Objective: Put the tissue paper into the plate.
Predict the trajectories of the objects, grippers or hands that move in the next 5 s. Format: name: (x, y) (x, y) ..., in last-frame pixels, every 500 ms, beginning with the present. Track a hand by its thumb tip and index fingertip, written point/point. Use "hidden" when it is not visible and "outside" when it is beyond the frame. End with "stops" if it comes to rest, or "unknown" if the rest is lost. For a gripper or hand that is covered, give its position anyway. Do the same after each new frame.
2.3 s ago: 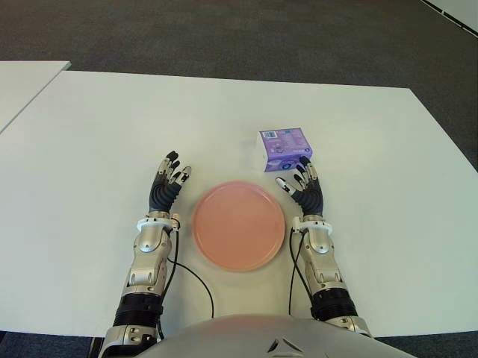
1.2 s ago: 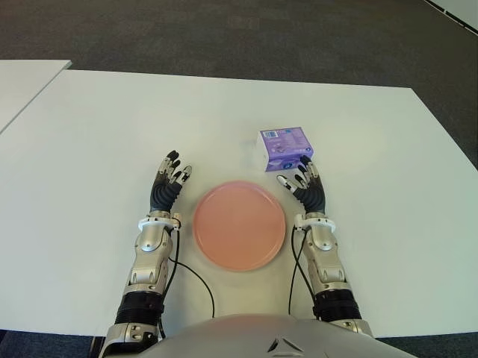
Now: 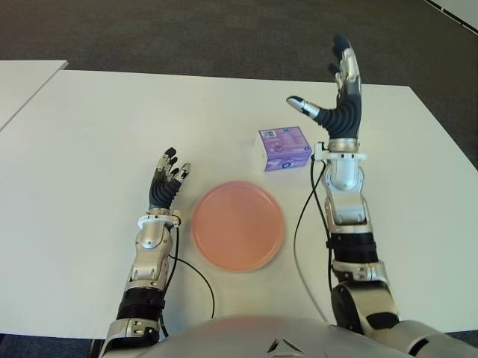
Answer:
right robot hand: (288, 99)/(338, 36) (261, 86)/(289, 24) (241, 103)/(247, 58) (255, 130)/(256, 100) (274, 138)/(277, 113) (286, 137)/(293, 116) (297, 134)/(307, 118) (295, 139)/(303, 123) (289, 138)/(295, 119) (282, 139)/(286, 118) (275, 146)/(274, 121)

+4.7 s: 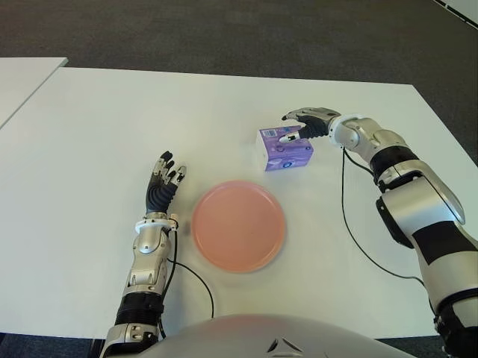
purple tissue pack: (285, 148) (285, 148) (285, 149) (286, 150) (291, 150) (293, 151) (293, 152) (294, 153) (294, 154) (291, 157) (289, 160)
right robot hand: (279, 140)/(282, 119) (273, 148)/(270, 122) (272, 158)/(268, 131) (273, 164)/(268, 136) (276, 165)/(273, 136) (277, 168)/(275, 137) (277, 172)/(277, 139) (276, 175)/(279, 140) (275, 176)/(278, 140) (271, 179)/(273, 144) (268, 181)/(272, 147)

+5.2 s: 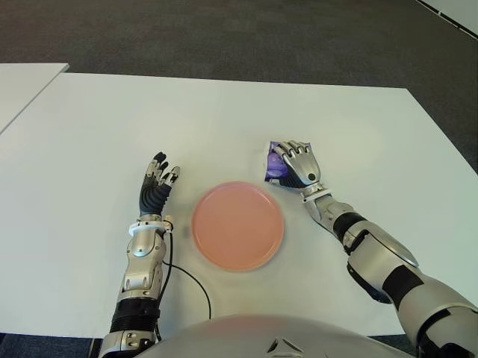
purple tissue pack: (288, 161) (288, 161) (287, 162) (286, 161) (285, 159) (285, 158) (275, 133) (251, 162) (232, 202) (231, 215) (233, 221)
right robot hand: (267, 181)/(273, 148) (265, 179)/(273, 147) (263, 178)/(273, 147) (262, 175)/(274, 145) (261, 172)/(276, 143) (260, 169)/(277, 140) (249, 147)/(269, 111) (233, 188)/(241, 143) (222, 232)/(216, 186) (221, 245)/(211, 201) (222, 250)/(210, 209)

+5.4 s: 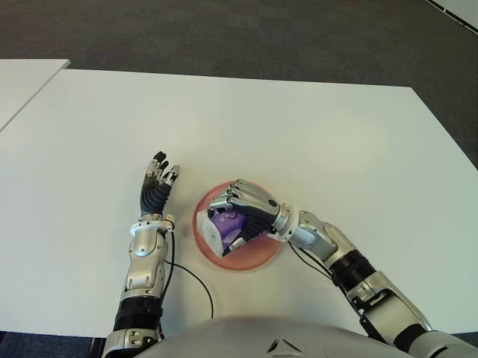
purple tissue pack: (235, 226) (235, 223) (237, 216) (237, 217) (243, 226) (253, 232) (257, 236) (257, 233) (255, 215) stops
pink plate: (238, 226) (238, 226) (238, 226) (238, 226) (240, 227) (247, 230) (252, 233) stops
right robot hand: (223, 255)/(209, 216) (221, 251)/(211, 212) (221, 242)/(214, 204) (224, 244)/(213, 203) (235, 257)/(205, 206) (239, 263)/(205, 210) (238, 263)/(208, 216) (237, 257)/(210, 207) (236, 230)/(220, 177) (266, 186)/(258, 129) (295, 154)/(301, 91)

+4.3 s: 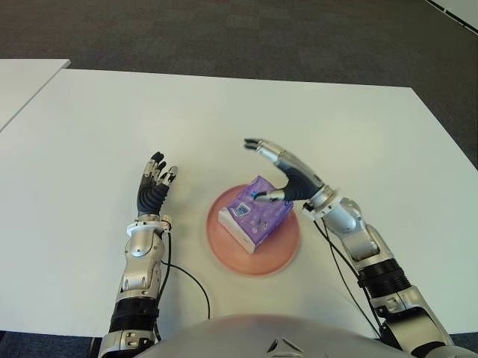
right robot hand: (254, 198)/(245, 145) (283, 169)/(278, 105) (314, 133)/(337, 70) (311, 143)/(336, 94) (308, 152)/(336, 118) (305, 159)/(335, 132) (303, 161)/(333, 133) (302, 161)/(332, 133) (296, 169)/(322, 139) (294, 176)/(316, 148) (294, 183)/(311, 157)

